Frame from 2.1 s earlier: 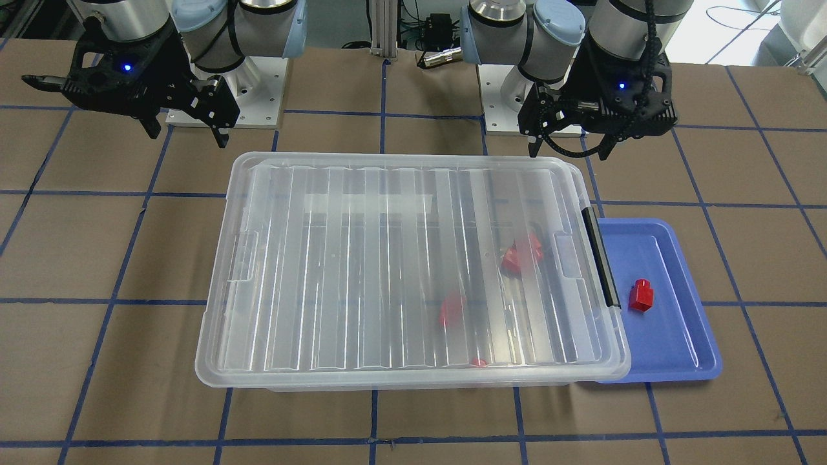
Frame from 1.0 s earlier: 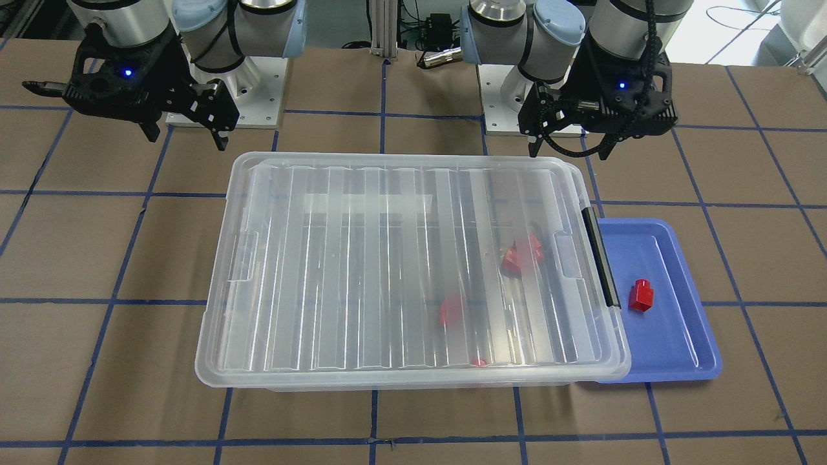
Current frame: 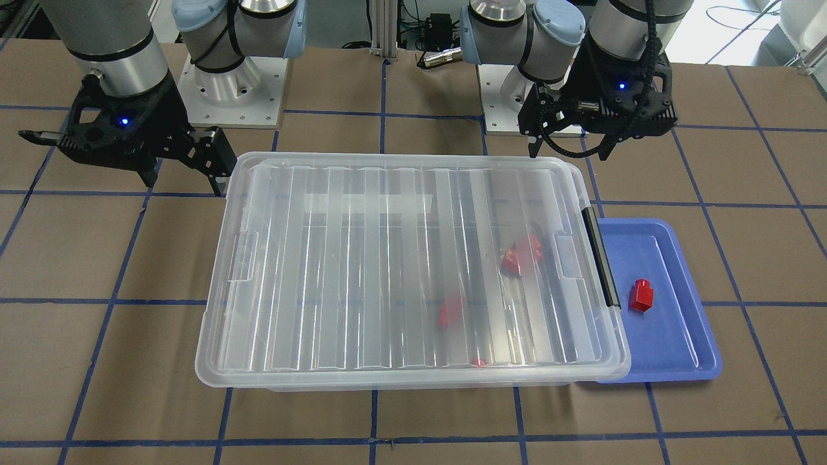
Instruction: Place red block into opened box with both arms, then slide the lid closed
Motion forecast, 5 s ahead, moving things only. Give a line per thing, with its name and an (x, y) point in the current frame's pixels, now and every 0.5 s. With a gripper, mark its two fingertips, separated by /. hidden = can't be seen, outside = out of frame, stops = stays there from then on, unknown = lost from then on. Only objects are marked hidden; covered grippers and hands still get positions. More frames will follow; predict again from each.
clear plastic lid: (408, 266) (408, 266) (408, 266) (400, 266) (393, 266) (368, 266) (340, 266) (310, 265) (286, 265) (276, 264) (270, 264)
red block: (641, 296) (641, 296) (641, 296) (641, 296) (641, 296) (641, 296) (641, 296) (641, 296) (641, 296) (655, 299) (676, 305)
robot's left gripper: (597, 157)/(534, 155) (599, 158)/(536, 156) (630, 158)/(566, 159) (676, 181)/(622, 191) (691, 241)/(648, 247) (695, 289)/(655, 295) (689, 295)/(649, 302) (674, 302)/(633, 303) (659, 303)/(617, 298) (650, 305)/(619, 299) (653, 309)/(636, 306)
robot's right gripper: (219, 189)/(156, 181) (231, 213)/(173, 205) (232, 237)/(176, 229) (234, 252)/(178, 244) (221, 257)/(165, 249) (195, 261)/(138, 251) (157, 260)/(97, 250) (130, 258)/(68, 250) (102, 257)/(38, 251) (94, 256)/(28, 251) (88, 255)/(21, 251)

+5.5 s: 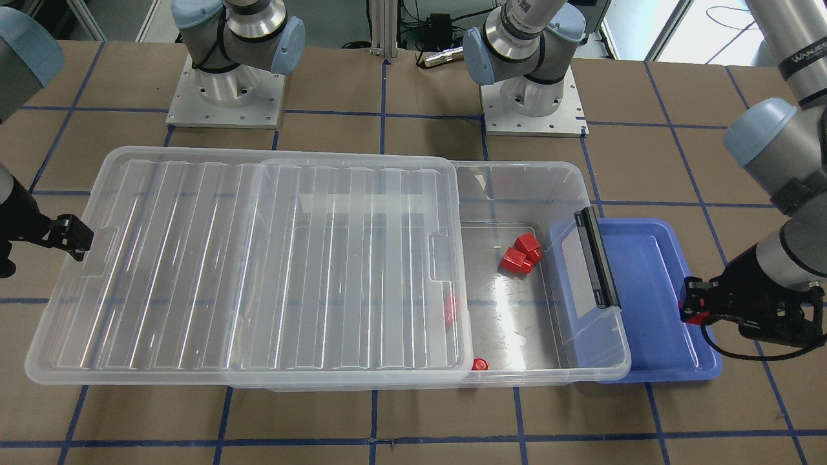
red block: (698, 310) (654, 310) (607, 305) (558, 299) (526, 296) (518, 298) (512, 300) stops
robot's left gripper: (701, 320)/(681, 316) (656, 319)/(634, 317) (579, 305)/(558, 307) (553, 301)/(534, 302) (533, 304)/(515, 305) (523, 301)/(506, 302) (523, 302)/(504, 303) (536, 300)/(497, 302) (549, 279)/(507, 281) (584, 229)/(525, 232) (596, 198)/(534, 200)
robot's right gripper: (78, 254)/(11, 250) (75, 253)/(7, 250) (74, 253)/(5, 251) (71, 252)/(1, 249) (69, 241)/outside (76, 232)/(7, 228) (76, 230)/(8, 225) (77, 228)/(9, 222) (76, 225)/(8, 219) (66, 228)/outside (43, 229)/outside

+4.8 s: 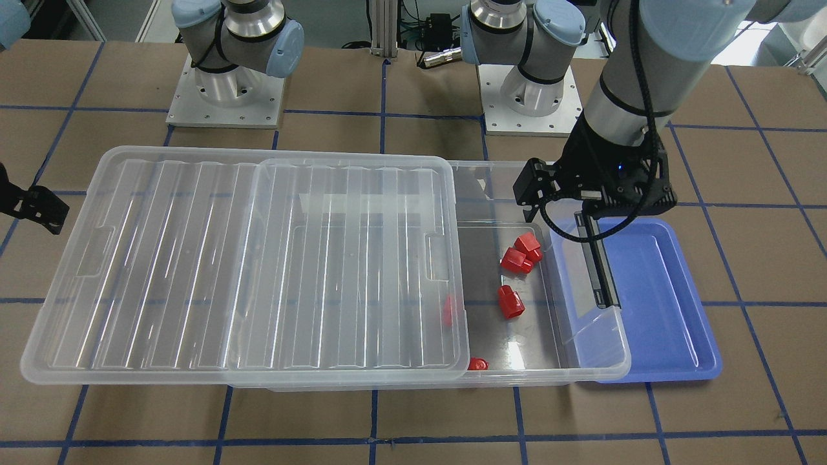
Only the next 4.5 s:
clear plastic lid: (260, 264) (260, 264) (262, 264) (289, 265) (316, 266) (343, 267) (364, 267) (386, 266) (402, 266) (402, 266)
robot's left gripper: (594, 203)/(532, 205) (600, 194)/(536, 193) stops
robot's right gripper: (46, 227)/outside (42, 243)/outside (49, 250)/outside (76, 255)/(15, 248) (106, 260)/(46, 253) (153, 263)/(95, 255) (193, 263)/(136, 253) (205, 262)/(149, 253) (203, 251)/(145, 242) (206, 202)/(146, 193)

